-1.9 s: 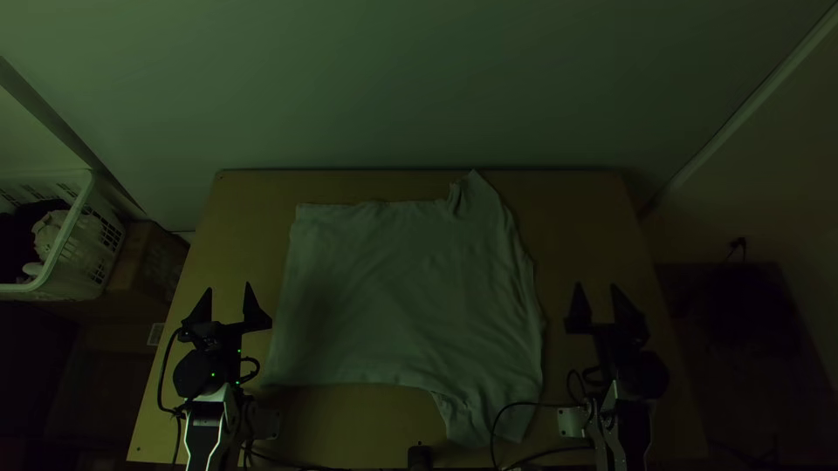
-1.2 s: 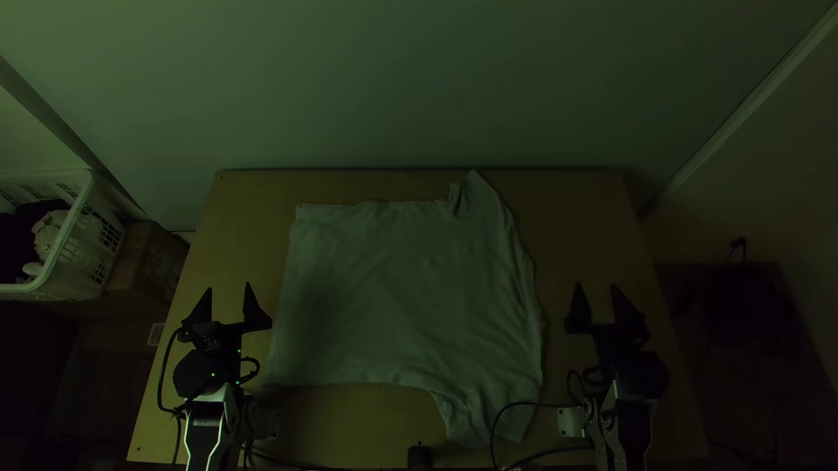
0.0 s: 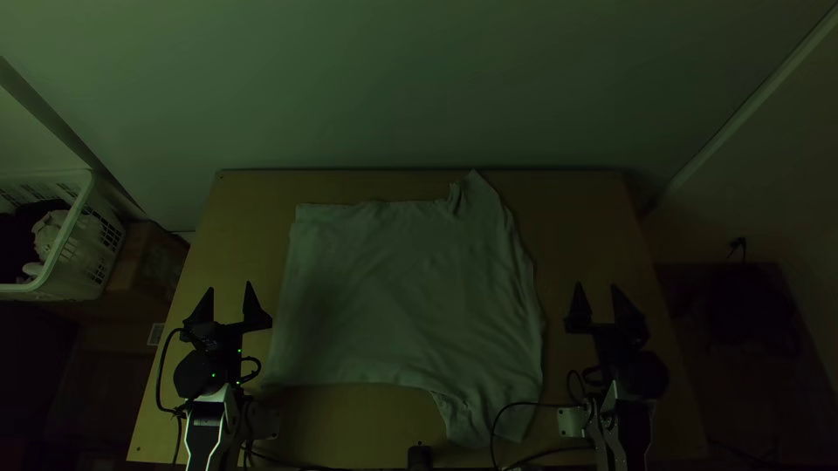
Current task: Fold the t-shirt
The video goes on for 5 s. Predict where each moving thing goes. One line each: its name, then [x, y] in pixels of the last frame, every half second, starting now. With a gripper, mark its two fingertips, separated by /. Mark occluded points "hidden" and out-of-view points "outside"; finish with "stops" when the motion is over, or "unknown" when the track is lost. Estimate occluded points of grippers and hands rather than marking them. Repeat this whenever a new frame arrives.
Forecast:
robot's left gripper: [212, 288]/[254, 281] [212, 283]/[255, 279] [188, 249]/[237, 246] [192, 196]/[242, 195] [219, 163]/[264, 164] [249, 172]/[287, 172] [265, 184]/[299, 184] [275, 205]/[307, 205] [279, 205]/[310, 207] stops
robot's right gripper: [575, 281]/[612, 283] [591, 274]/[632, 276] [622, 238]/[671, 240] [630, 168]/[681, 171] [591, 137]/[636, 138] [539, 150]/[574, 153] [511, 166]/[543, 169] [506, 166]/[537, 171] [500, 171]/[530, 177] [497, 193]/[527, 199] [492, 203]/[521, 209]

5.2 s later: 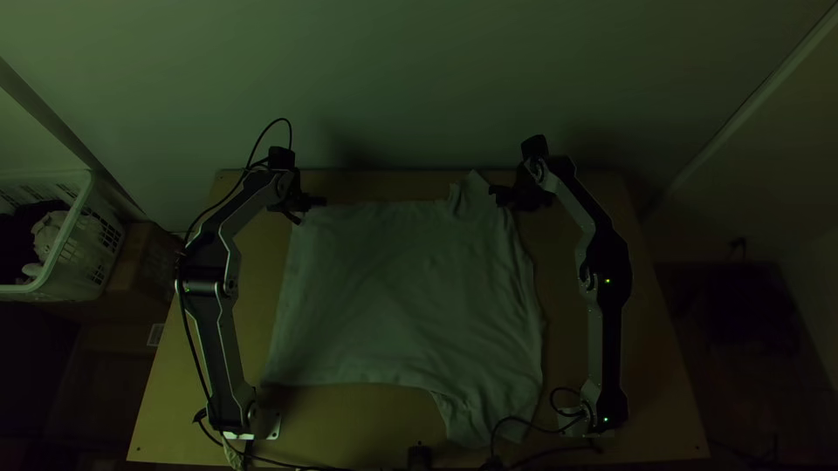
light grey t-shirt: [414, 301] [414, 301] [414, 301] [412, 300] [412, 307] [412, 314] [412, 320] stops
robot's left gripper: [285, 205]/[316, 207] [283, 207]/[314, 209] [272, 207]/[304, 206] [267, 200]/[300, 198] [268, 220]/[300, 217] [266, 237]/[299, 235] [261, 257]/[295, 255] [260, 268]/[294, 266] [263, 282]/[297, 280] [259, 271]/[294, 271] [249, 322]/[284, 330]
robot's right gripper: [490, 204]/[518, 209] [485, 201]/[514, 205] [500, 205]/[528, 210] [505, 196]/[535, 201] [504, 211]/[535, 215] [504, 233]/[536, 236] [508, 261]/[541, 262] [508, 275]/[540, 275] [516, 279]/[549, 279] [534, 293]/[571, 294] [541, 332]/[579, 332]

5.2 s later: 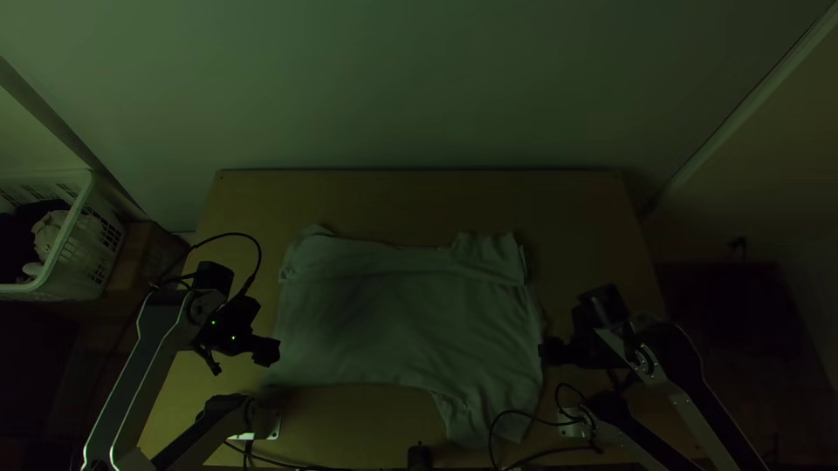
light grey t-shirt: [412, 323] [412, 323] [412, 323] [412, 323] [412, 323] [412, 323] [412, 323] [413, 320] [412, 314] [409, 304] [407, 292]
robot's left gripper: [245, 348]/[279, 358] [238, 374]/[269, 392] [248, 369]/[276, 390] [256, 364]/[283, 385] [253, 363]/[280, 384] [253, 361]/[280, 381] [256, 361]/[278, 378] [261, 356]/[261, 356] [264, 329]/[264, 329] [270, 298]/[270, 298] [274, 276]/[274, 276]
robot's right gripper: [531, 351]/[569, 351] [530, 365]/[568, 366] [529, 376]/[566, 376] [519, 394]/[555, 392] [511, 409]/[546, 403] [508, 413]/[543, 406] [505, 414]/[538, 404] [513, 392]/[546, 384] [509, 364]/[542, 359] [504, 343]/[536, 339] [503, 309]/[535, 308]

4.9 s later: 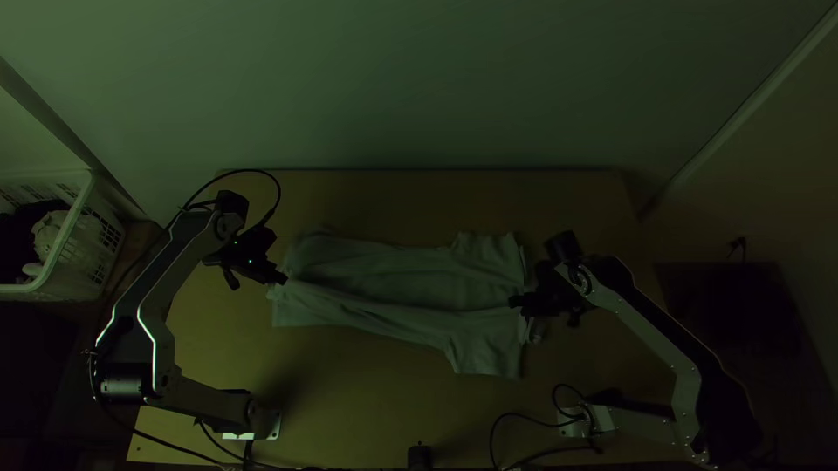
light grey t-shirt: [407, 293] [408, 287] [410, 282] [411, 276] [411, 276] [411, 276] [411, 276] [412, 276] [415, 276] [391, 275] [332, 274]
robot's left gripper: [272, 280]/[272, 280] [280, 262]/[280, 262] [282, 251]/[282, 251] [271, 242]/[299, 250] [267, 237]/[291, 235] [267, 251]/[286, 245] [276, 259]/[293, 252] [309, 263]/[326, 261] [326, 257]/[348, 254] [292, 265]/[316, 260] [223, 258]/[252, 252]
robot's right gripper: [504, 313]/[536, 312] [503, 291]/[536, 291] [507, 269]/[539, 272] [513, 252]/[545, 254] [531, 231]/[564, 237] [552, 193]/[586, 203] [564, 192]/[599, 204] [565, 191]/[601, 203] [565, 198]/[600, 209] [564, 204]/[599, 216] [563, 206]/[598, 218]

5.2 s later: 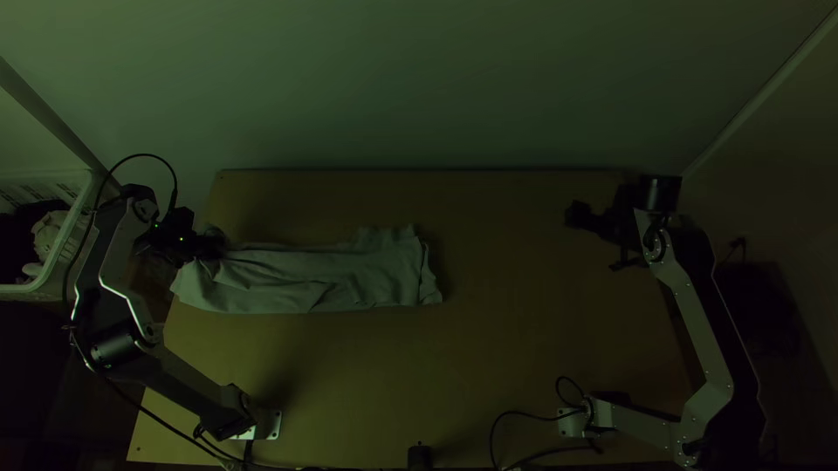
light grey t-shirt: [309, 273] [320, 271] [331, 269] [342, 267] [365, 268] [372, 272] stops
robot's left gripper: [203, 259]/[234, 254] [203, 234]/[239, 236] [238, 219]/[276, 226] [285, 223]/[321, 232] [343, 235]/[377, 246] [393, 250]/[424, 266] [393, 207]/[427, 221] [316, 159]/[356, 165] [210, 156]/[260, 157] [147, 203]/[203, 196] [172, 270]/[222, 260]
robot's right gripper: [562, 209]/[597, 220] [567, 214]/[603, 225] [573, 217]/[608, 229] [578, 218]/[613, 231] [580, 227]/[615, 241] [581, 239]/[615, 253] [580, 225]/[615, 236] [584, 196]/[621, 204] [637, 167]/[685, 172] [644, 217]/[698, 216] [623, 258]/[675, 256]

